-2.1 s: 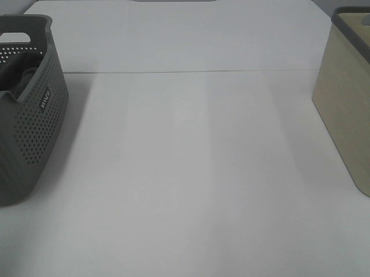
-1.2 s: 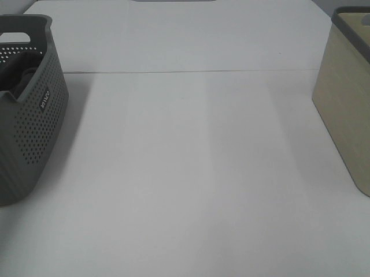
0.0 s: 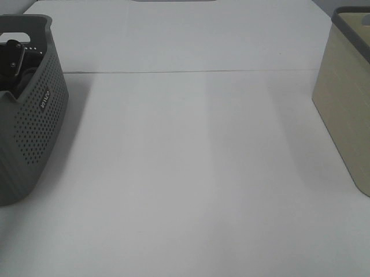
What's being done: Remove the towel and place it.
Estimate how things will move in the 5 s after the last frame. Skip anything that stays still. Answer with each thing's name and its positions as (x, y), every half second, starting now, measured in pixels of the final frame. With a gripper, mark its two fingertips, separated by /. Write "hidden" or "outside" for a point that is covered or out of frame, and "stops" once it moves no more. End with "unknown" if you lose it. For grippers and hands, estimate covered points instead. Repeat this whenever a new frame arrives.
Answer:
dark grey towel: (18, 73) (18, 73) (18, 69) (19, 60) (25, 50) (56, 56) (109, 76) (118, 79) (122, 80) stops
right gripper: outside outside outside outside outside outside (298, 114)/(323, 100) (250, 106)/(271, 85) (209, 132)/(233, 106) (191, 131)/(208, 114) (174, 130)/(183, 122)

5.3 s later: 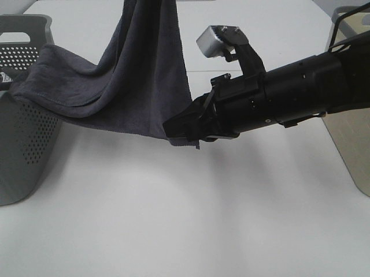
dark grey towel: (124, 81) (136, 75) (176, 50) (217, 57) (258, 65) (251, 64) (236, 62) (209, 58) (186, 55) (184, 47) (193, 43)
right gripper: (165, 129)/(169, 126) (197, 105)/(200, 100) (287, 52)/(291, 48) outside outside outside outside outside outside outside outside

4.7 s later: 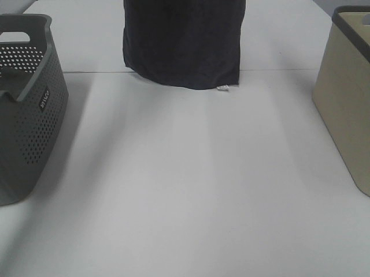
dark grey towel: (184, 41) (201, 45) (209, 51) (201, 58) (188, 64) (190, 103) (195, 156) (193, 175) (190, 194) (189, 202) (189, 202)
left gripper: outside outside outside outside outside (43, 101)/(46, 98) (47, 174)/(51, 171) outside outside outside outside
right gripper: outside outside outside outside outside (344, 64)/(347, 61) (345, 137)/(347, 133) outside outside outside outside

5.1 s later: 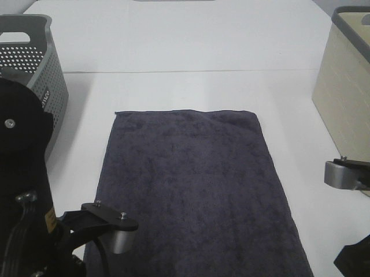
left gripper: outside outside outside outside outside (111, 164)/(156, 182) (114, 119)/(156, 126) (121, 105)/(160, 109) (114, 101)/(152, 104) (113, 116)/(150, 119) (110, 122)/(147, 125)
right gripper: outside outside outside outside outside (300, 169)/(359, 164) (285, 102)/(337, 102) (273, 72)/(320, 71) (256, 81)/(302, 77) (243, 107)/(287, 105) (233, 119)/(275, 120)

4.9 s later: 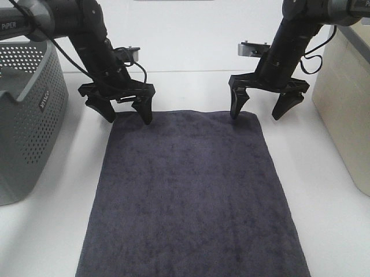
dark grey towel: (190, 202) (190, 202) (190, 202) (190, 202) (190, 202) (193, 202) (193, 201) (187, 188) (183, 178) (180, 171) (181, 172)
left gripper: (111, 122)/(148, 125) (103, 123)/(140, 125) (101, 123)/(138, 125) (100, 123)/(137, 125) (109, 124)/(142, 123) (152, 128)/(156, 129) (149, 128)/(152, 128) (143, 90)/(146, 90) (144, 65)/(147, 64) (146, 52)/(150, 51) (147, 58)/(151, 57)
right gripper: (234, 118)/(276, 119) (231, 123)/(273, 124) (229, 123)/(270, 124) (227, 122)/(267, 125) (225, 121)/(265, 122) (237, 121)/(241, 121) (238, 115)/(241, 115) (239, 83)/(242, 83) (240, 63)/(243, 62) (239, 48)/(242, 47) (238, 43)/(242, 42)

